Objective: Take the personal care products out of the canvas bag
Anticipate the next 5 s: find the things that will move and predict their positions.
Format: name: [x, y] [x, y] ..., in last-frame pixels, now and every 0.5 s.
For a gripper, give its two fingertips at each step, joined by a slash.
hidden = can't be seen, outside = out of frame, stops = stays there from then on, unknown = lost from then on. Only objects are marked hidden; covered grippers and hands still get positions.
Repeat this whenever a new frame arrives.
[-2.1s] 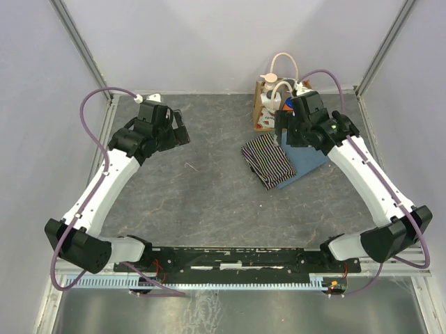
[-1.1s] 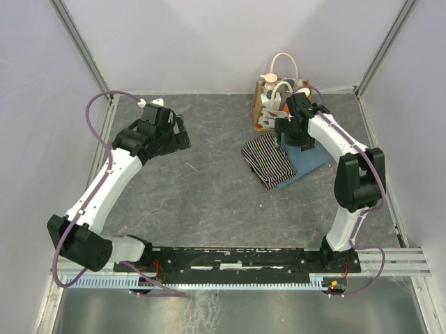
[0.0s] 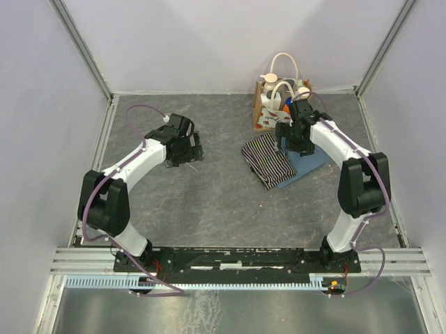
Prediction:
striped cloth: [268, 161] [273, 162] [298, 166] [333, 172] [337, 175] stops
blue cloth: [298, 159] [301, 160] [326, 168] [360, 179] [365, 182] stops
canvas bag: [281, 106] [281, 106] [281, 106] [281, 106] [281, 106] [281, 106] [281, 106] [276, 110] [254, 134] [226, 170] [226, 185]
orange bottle with blue top: [289, 108] [289, 108] [289, 108] [289, 108] [289, 108] [289, 108] [289, 108] hidden hidden [240, 166] [239, 181]
pale green bottle with cream cap: [300, 102] [300, 102] [300, 102] [300, 102] [300, 102] hidden hidden hidden hidden [234, 150] [230, 165]
clear square bottle with dark cap: [287, 94] [287, 94] [287, 94] [287, 94] [287, 94] [287, 94] [287, 94] hidden hidden [218, 152] [216, 172]
beige pump bottle: [269, 89] [269, 89] [269, 89] [269, 89] [269, 89] [269, 89] [269, 89] [265, 93] [242, 121] [212, 166] [216, 189]
white bottle with dark cap: [270, 104] [270, 104] [270, 104] [270, 104] [270, 104] [270, 104] [270, 104] [265, 108] [246, 134] [226, 176] [233, 194]
robot's left gripper: [179, 164]/[201, 159] [179, 162]/[201, 156] [171, 155]/[194, 149] [166, 154]/[189, 148] [168, 153]/[191, 147] [169, 152]/[192, 146] [169, 150]/[192, 144] [169, 150]/[192, 144] [169, 149]/[192, 143] [168, 143]/[190, 136] [177, 145]/[196, 139]
robot's right gripper: [278, 153]/[300, 155] [280, 161]/[301, 163] [312, 167]/[331, 178] [347, 179]/[365, 193] [318, 152]/[341, 160] [295, 102]/[314, 111] [276, 116]/[293, 122] [279, 126]/[279, 126] [250, 143]/[250, 143] [255, 184]/[267, 181] [260, 180]/[279, 176]

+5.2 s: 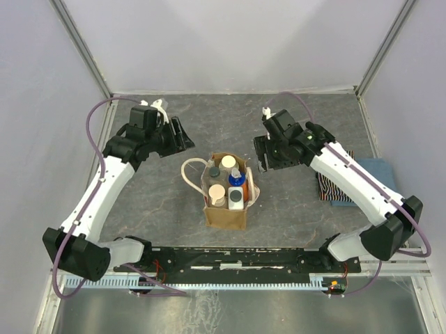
canvas bag: [226, 191] [226, 191] [226, 191] [227, 191] [227, 192] [228, 192] [228, 191] [227, 189] [226, 186] [223, 183] [221, 182]
orange bottle with blue top: [239, 186] [241, 187] [242, 187] [242, 187] [243, 187] [243, 187] [241, 182] [239, 173] [235, 154] [246, 131] [263, 133]
pale green bottle with cream cap: [228, 171] [228, 171] hidden hidden hidden [226, 172] [223, 170] [219, 168] [218, 165] [215, 163] [213, 163]
beige pump bottle: [217, 199] [217, 199] [217, 199] [218, 199] [218, 199] [218, 198] [218, 197] [218, 195] [219, 192] [217, 190] [215, 189]
white bottle with dark cap: [236, 201] [236, 201] [236, 201] [236, 201] [236, 201] [236, 201] [236, 199] [236, 196] [236, 192] [234, 188] [232, 186]
robot's left gripper: [181, 149]/[194, 145] [202, 168]/[218, 165] [206, 170]/[215, 168] [205, 169]/[214, 167] [204, 169]/[213, 167] [204, 167]/[213, 165] [203, 167]/[212, 165] [200, 166]/[209, 164] [195, 166]/[204, 164] [186, 166]/[194, 163] [184, 165]/[193, 163]
robot's right gripper: [260, 169]/[279, 165] [254, 161]/[273, 156] [234, 168]/[249, 161] [227, 178]/[241, 171] [232, 182]/[247, 176] [237, 185]/[253, 179] [233, 181]/[246, 175] [231, 167]/[244, 160] [227, 149]/[241, 141] [242, 113]/[258, 108] [258, 124]/[272, 121]

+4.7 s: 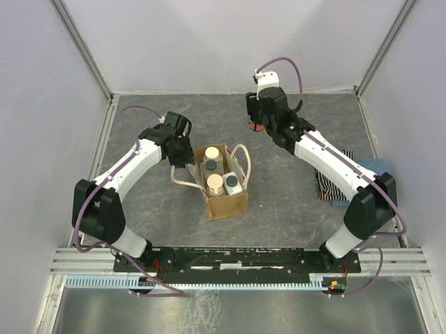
orange bottle with blue top: [257, 120] [265, 137] [267, 142] [268, 141] [268, 141] hidden hidden [268, 141] stops
pale green bottle with cream cap: [213, 163] [213, 163] [212, 163] [211, 163] [211, 163] [211, 158] [210, 146] [200, 128] [181, 136] [183, 147] [184, 152]
robot's left gripper: [184, 166]/[193, 163] [185, 165]/[194, 163] [181, 153]/[195, 149] [189, 144]/[204, 139] [204, 152]/[220, 150] [205, 156]/[217, 155] [201, 132]/[214, 130] [188, 111]/[203, 109] [171, 124]/[184, 120] [173, 137]/[186, 135] [174, 141]/[186, 139]
robot's right gripper: [251, 109]/[267, 106] [260, 132]/[274, 130] [257, 133]/[278, 131] [261, 126]/[282, 123] [237, 146]/[255, 138] [239, 145]/[257, 136] [233, 151]/[250, 140] [198, 180]/[212, 163] [191, 179]/[207, 164] [198, 164]/[217, 154] [198, 166]/[217, 157]

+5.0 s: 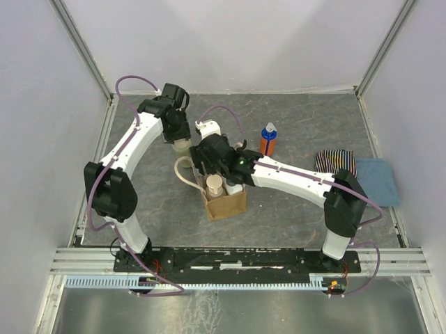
clear square bottle with dark cap: [211, 173] [211, 173] [211, 171] [214, 152] [239, 126] [255, 127] [263, 160] stops
robot's left gripper: [174, 142]/[187, 139] [173, 138]/[189, 135] [171, 134]/[189, 129] [171, 129]/[189, 124] [188, 132]/[205, 128] [215, 146]/[231, 145] [222, 159]/[237, 160] [216, 168]/[232, 170] [202, 157]/[220, 158] [200, 168]/[221, 172] [204, 182]/[224, 187]
robot's right gripper: [198, 166]/[217, 157] [200, 171]/[221, 163] [205, 171]/[224, 163] [201, 146]/[222, 136] [229, 107]/[253, 100] [244, 107]/[266, 102] [251, 146]/[271, 142] [254, 147]/[277, 144] [254, 142]/[278, 140] [259, 138]/[284, 137] [260, 138]/[285, 137]

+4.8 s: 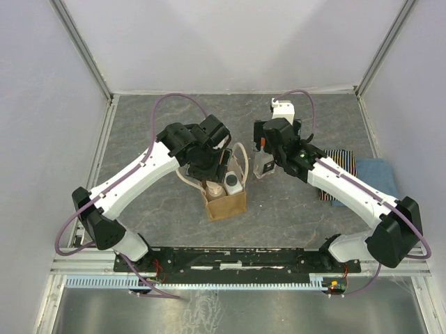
beige pump bottle: [215, 189] [215, 189] [215, 181] [218, 164] [215, 148] [210, 135] [204, 123] [200, 115] [196, 131] stops
robot's left gripper: [202, 179]/[222, 184] [209, 184]/[223, 187] [211, 166]/[226, 170] [216, 141]/[232, 144] [209, 123]/[224, 123] [192, 104]/[206, 100] [194, 96]/[207, 91] [189, 93]/[201, 88] [188, 119]/[200, 114] [188, 118]/[200, 113] [180, 112]/[200, 103]
robot's right gripper: [260, 138]/[285, 137] [260, 138]/[285, 137] [262, 138]/[287, 137] [265, 137]/[290, 137] [269, 135]/[295, 135] [270, 138]/[295, 137] [271, 137]/[296, 137] [266, 140]/[291, 139] [229, 150]/[251, 139] [214, 176]/[231, 164] [217, 185]/[235, 175]

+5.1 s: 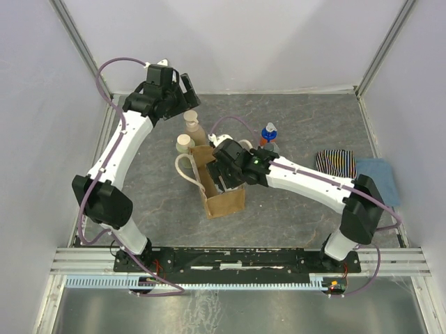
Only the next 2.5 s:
white bottle with dark cap: [229, 183] [232, 180] [227, 145] [247, 112] [240, 120] [240, 137]
robot's left gripper: [180, 111]/[200, 102] [179, 110]/[199, 101] [177, 112]/[197, 102] [178, 113]/[198, 103] [178, 114]/[198, 104] [177, 120]/[197, 111]
robot's right gripper: [218, 187]/[235, 177] [223, 182]/[235, 175] [214, 131]/[227, 124] [239, 86]/[252, 83] [232, 97]/[244, 95] [236, 120]/[247, 118]

